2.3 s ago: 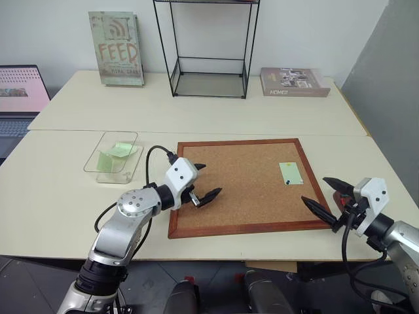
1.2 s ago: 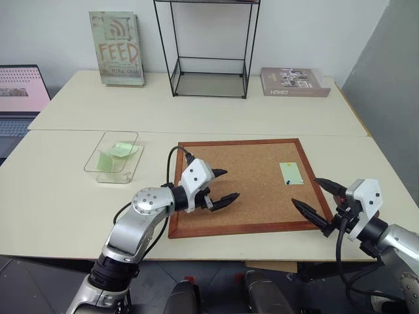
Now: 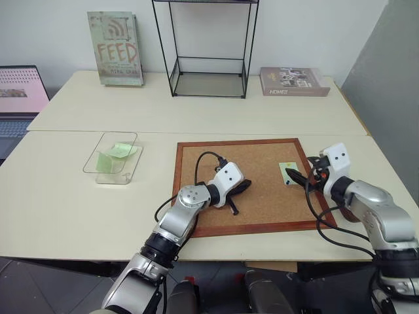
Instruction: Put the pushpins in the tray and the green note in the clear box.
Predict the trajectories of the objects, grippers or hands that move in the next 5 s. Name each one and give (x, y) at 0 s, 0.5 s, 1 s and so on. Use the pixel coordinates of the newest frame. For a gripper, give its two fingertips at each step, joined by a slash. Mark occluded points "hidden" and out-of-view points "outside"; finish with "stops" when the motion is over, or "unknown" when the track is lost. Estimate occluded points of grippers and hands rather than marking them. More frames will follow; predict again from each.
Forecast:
yellow pushpin: (289, 164) (289, 164) (289, 165) (293, 160) (319, 167) (347, 191) (353, 200) stops
right gripper: (285, 169)/(307, 158) (284, 165)/(298, 158) (286, 165)/(293, 162) (290, 159)/(293, 157) (316, 166)/(320, 164) (345, 191)/(349, 189) (350, 204)/(359, 199) (329, 194)/(346, 186) (303, 186)/(323, 179) (297, 184)/(309, 180) (300, 176)/(305, 175)

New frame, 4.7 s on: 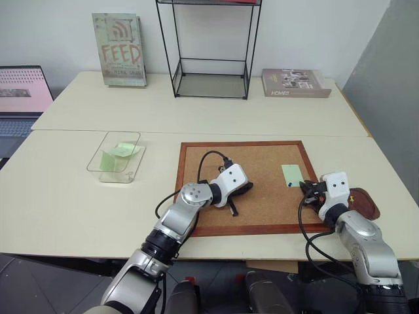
white pushpin: (304, 185) (304, 173) (333, 179) (365, 209) (362, 208) hidden (362, 208) (362, 208) (362, 208) hidden hidden
blue pushpin: (290, 185) (290, 185) (290, 185) (290, 185) (290, 185) (290, 185) (290, 185) (290, 185) (290, 183) (292, 175) (293, 167)
left gripper: (252, 183)/(253, 184) (252, 183)/(253, 184) (253, 183)/(255, 184) (252, 182)/(253, 184) (253, 183)/(255, 185) (253, 183)/(254, 184) (253, 183)/(255, 185) (253, 183)/(255, 185) (253, 181)/(255, 184) (252, 174)/(255, 180) (250, 166)/(256, 176)
right gripper: (299, 183)/(306, 181) (301, 172)/(304, 170) (331, 179)/(334, 177) (363, 209)/(367, 206) (353, 211)/(367, 204) (310, 188)/(329, 180) (287, 184)/(304, 177) (288, 184)/(297, 180) (289, 182)/(292, 180) (290, 174)/(293, 171) (291, 166)/(293, 163)

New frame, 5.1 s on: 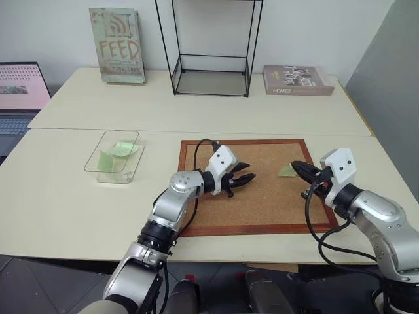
blue pushpin: (293, 165) (286, 160) (279, 156) (275, 154) (290, 151) (343, 183) (369, 209) (365, 213) (365, 213) (365, 213) hidden
green note: (288, 170) (282, 167) (275, 163) (273, 162) (277, 169) (280, 175) (279, 176) (273, 167) (228, 136) (139, 129) (124, 145)
left gripper: (250, 165)/(256, 175) (261, 157)/(268, 171) (270, 155)/(278, 169) (275, 160)/(282, 167) (277, 169)/(282, 172) (279, 175)/(282, 178) (278, 176)/(282, 179) (272, 167)/(275, 170) (231, 136)/(234, 137) (139, 130)/(143, 130) (115, 141)/(123, 140)
right gripper: (291, 164)/(293, 162) (284, 159)/(286, 157) (277, 155)/(279, 153) (273, 153)/(275, 151) (288, 150)/(290, 147) (341, 182)/(343, 180) (364, 209)/(370, 206) (354, 205)/(366, 198) (319, 170)/(338, 155) (246, 166)/(256, 144) (223, 174)/(230, 151)

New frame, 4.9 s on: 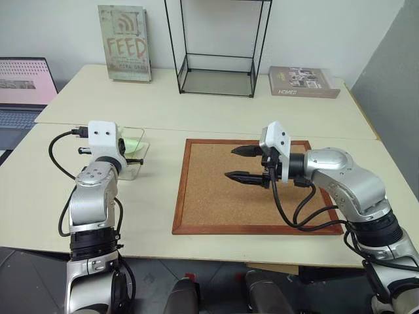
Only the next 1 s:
green note: (124, 143) (123, 150) (126, 153)
left gripper: (118, 141)/(122, 141) (102, 140)/(128, 139) (113, 122)/(145, 122)
right gripper: (225, 174)/(231, 152) (219, 172)/(225, 148) (228, 166)/(238, 141)

